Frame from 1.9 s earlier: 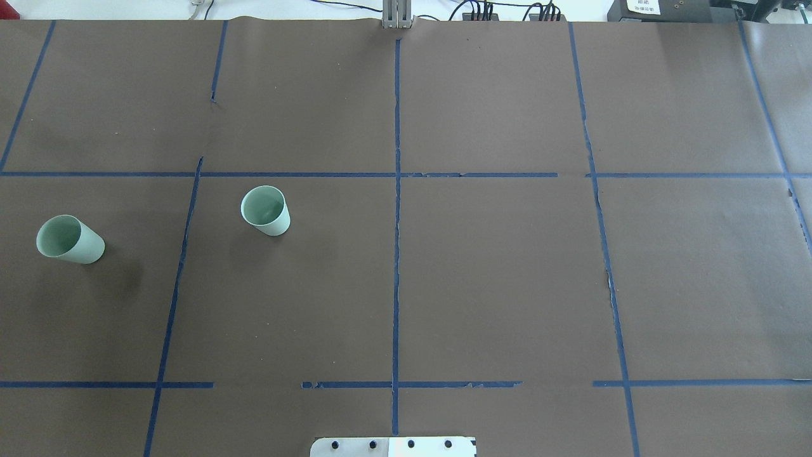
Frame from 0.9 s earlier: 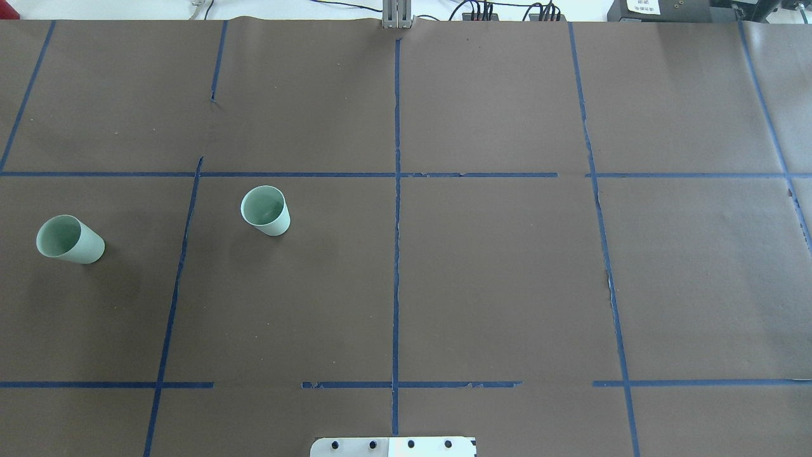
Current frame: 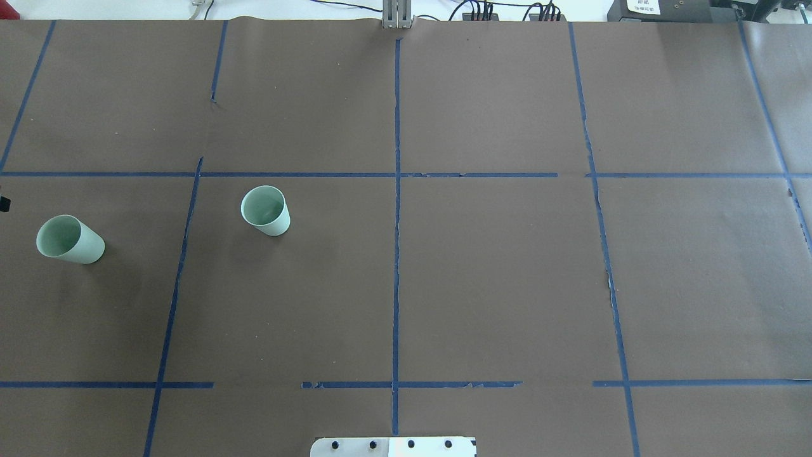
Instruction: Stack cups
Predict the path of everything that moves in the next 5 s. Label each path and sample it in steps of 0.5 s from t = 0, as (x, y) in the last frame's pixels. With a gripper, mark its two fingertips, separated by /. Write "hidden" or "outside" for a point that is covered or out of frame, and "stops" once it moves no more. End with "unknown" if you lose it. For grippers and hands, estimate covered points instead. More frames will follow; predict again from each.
pale green cup: (70, 239) (70, 239) (70, 239) (70, 239) (70, 239) (65, 236) (59, 218) (140, 182) (227, 177) (250, 185) (254, 191)
robot's left gripper: outside/(6, 207) outside/(44, 229) (14, 248)/(61, 245) (24, 249)/(69, 247) (43, 248)/(64, 248) (49, 243)/(51, 243) (36, 219)/(37, 219) (102, 173)/(104, 173) (214, 187)/(215, 186) (233, 194)/(234, 193) (236, 202)/(237, 202)

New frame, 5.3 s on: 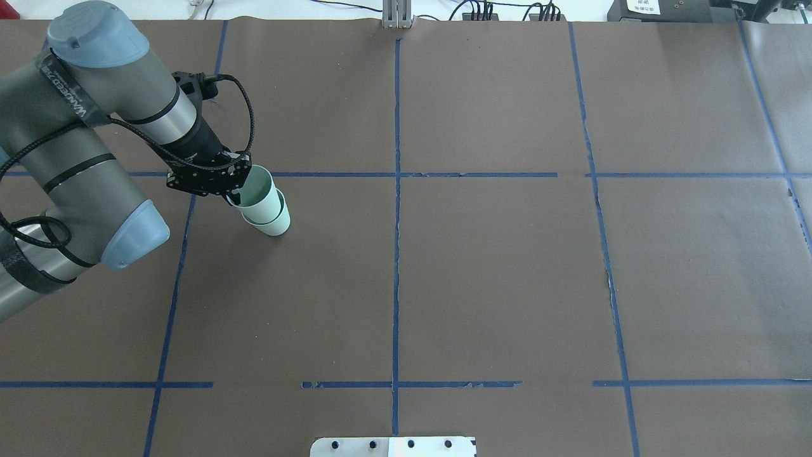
robot's left gripper: (236, 203)/(237, 202) (237, 202)/(238, 201) (236, 202)/(238, 201) (218, 201)/(252, 193) (194, 179)/(245, 168) (79, 127)/(134, 122) outside outside outside outside outside

